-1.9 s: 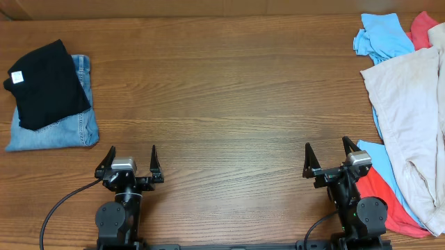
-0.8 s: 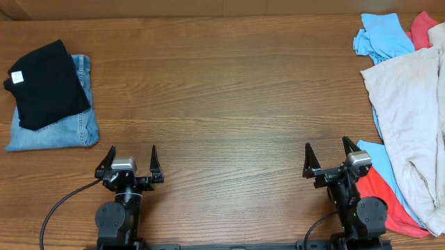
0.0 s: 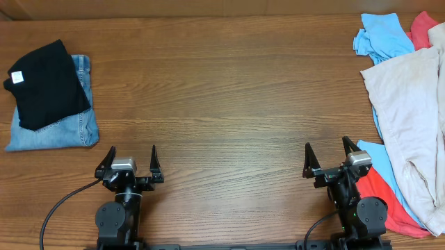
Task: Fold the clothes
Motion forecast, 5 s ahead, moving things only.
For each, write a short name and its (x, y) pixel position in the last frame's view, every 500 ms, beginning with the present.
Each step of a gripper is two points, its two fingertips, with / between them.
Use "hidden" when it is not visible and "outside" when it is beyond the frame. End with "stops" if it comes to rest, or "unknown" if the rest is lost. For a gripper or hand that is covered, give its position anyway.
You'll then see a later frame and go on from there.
robot's left gripper: (116, 147)/(154, 146) (114, 150)/(152, 149) (102, 128)/(144, 126) (106, 125)/(147, 123) stops
robot's right gripper: (307, 144)/(343, 138) (316, 143)/(352, 142) (328, 131)/(369, 135) (371, 129)/(406, 152) outside (440, 202)/(442, 240) (431, 211)/(431, 228) (433, 208)/(434, 210) (426, 144)/(430, 151) (424, 154)/(429, 164) (408, 186)/(411, 200)

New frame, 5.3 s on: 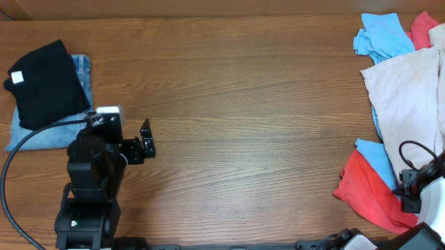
beige shorts: (414, 115) (413, 113) (412, 104) (387, 98) (351, 102) (322, 109) (320, 110) (321, 110) (305, 94) (261, 76) (247, 79)
red printed t-shirt: (399, 142) (399, 142) (398, 142) (388, 139) (380, 135) (378, 134) stops
light blue shirt: (389, 108) (389, 108) (389, 107) (381, 106) (374, 108) (371, 111) stops
robot's left gripper: (106, 123)/(147, 121) (106, 123)/(147, 121) (106, 122)/(147, 121) (106, 121)/(147, 119) (108, 119)/(149, 118) (154, 117)/(189, 119) (216, 130)/(243, 128) (239, 141)/(242, 140) (235, 56)/(235, 56) (178, 60)/(179, 60) (139, 71)/(170, 61)
robot's right gripper: (409, 185)/(411, 205) (408, 197)/(408, 197) (406, 133)/(406, 133) (297, 99)/(297, 99) (240, 107)/(247, 108) (326, 80)/(344, 88) (374, 98)/(393, 110) (374, 98)/(393, 110) (373, 101)/(393, 114) (361, 105)/(381, 116) (346, 109)/(365, 118)

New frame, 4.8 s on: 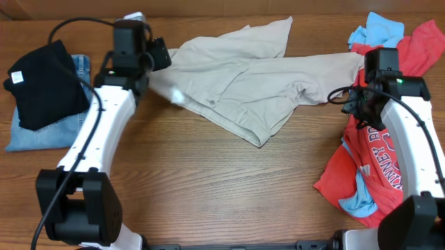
beige shorts: (249, 79) (242, 79) (242, 79) (242, 89) (222, 98) (217, 99) (216, 99) (215, 98) (212, 87) (212, 100) (212, 106)
red printed t-shirt: (378, 132) (378, 130) (378, 130) (382, 126) (413, 128) (420, 132) (421, 135) stops
light blue shirt: (371, 111) (371, 111) (371, 111) (373, 110) (394, 114) (398, 117) stops
robot's left gripper: (137, 55)/(163, 47) (199, 93)/(230, 90) (248, 116)/(276, 115) (234, 148)/(260, 143) (181, 149)/(206, 137) (171, 147)/(197, 134) (171, 147)/(198, 134) (171, 147)/(198, 134) (175, 144)/(201, 130) (160, 157)/(190, 147) (145, 161)/(176, 155)
robot's right gripper: (352, 109)/(371, 119) (348, 117)/(352, 119) (354, 120)/(361, 124) (363, 127)/(374, 133) (412, 141)/(422, 154) (349, 107)/(364, 119) (315, 131)/(331, 141) (317, 116)/(317, 117) (331, 77)/(333, 77) (339, 129)/(345, 131) (324, 104)/(339, 108)

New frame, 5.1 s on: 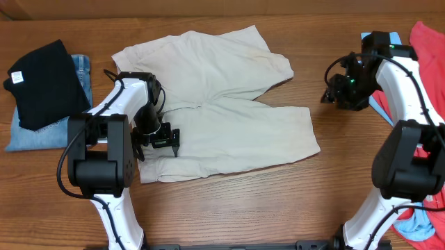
beige shorts: (212, 106) (212, 106) (213, 105) (217, 105) (221, 104) stops
robot's left gripper: (144, 160)/(176, 155) (144, 159)/(176, 154) (146, 158)/(172, 154) (145, 157)/(170, 153) (142, 159)/(169, 154) (141, 159)/(169, 155) (138, 161)/(167, 157) (121, 162)/(148, 153) (117, 131)/(145, 122) (128, 122)/(154, 110) (135, 120)/(162, 109)
robot's right gripper: (320, 101)/(335, 106) (294, 111)/(305, 114) (297, 118)/(297, 118) (321, 89)/(330, 91) (324, 119)/(338, 121) (315, 143)/(330, 148) (321, 156)/(321, 156) (322, 172)/(322, 172) (321, 152)/(327, 155) (318, 62)/(337, 67) (287, 65)/(308, 69)

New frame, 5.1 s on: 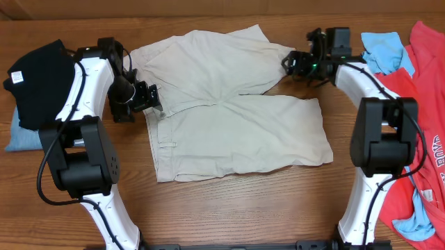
beige shorts: (222, 106) (232, 105) (254, 105) (261, 106) (254, 111) (238, 120) (230, 123) (230, 123) (230, 123) (230, 123) (225, 114)
robot's left gripper: (136, 120)/(162, 109) (136, 120)/(162, 109) (138, 120)/(164, 109) (169, 137)/(197, 130) (188, 165)/(193, 164) (138, 149)/(138, 149) stops
robot's right gripper: (282, 63)/(303, 66) (295, 74)/(295, 74) (341, 92)/(351, 96) (355, 71)/(370, 77) (357, 73)/(373, 79) (346, 89)/(361, 96) (329, 117)/(343, 124) (306, 164)/(322, 170) (277, 216)/(296, 223) (271, 218)/(289, 225) (283, 216)/(283, 216)

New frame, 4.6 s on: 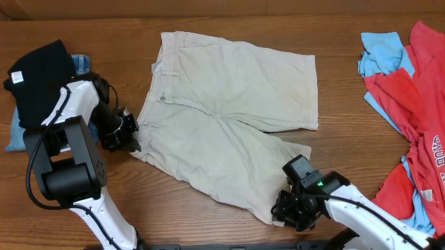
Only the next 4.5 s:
beige shorts: (230, 123) (224, 110) (219, 104) (214, 98) (211, 92) (211, 87) stops
robot's left gripper: (140, 150)/(141, 150) (136, 143)/(136, 143) (123, 123)/(123, 123) (120, 107)/(120, 106) (120, 77)/(120, 77) (133, 56)/(133, 56) (132, 57)/(132, 56) (113, 65)/(129, 57) (160, 62)/(160, 62) (178, 99)/(178, 99)
robot's right gripper: (276, 221)/(281, 223) (287, 192)/(287, 192) (323, 131)/(323, 131) (322, 93)/(322, 93) (306, 65)/(307, 65) (303, 62)/(303, 62) (300, 56)/(301, 56) (291, 60)/(312, 61) (260, 80)/(272, 79) (234, 111)/(245, 113)

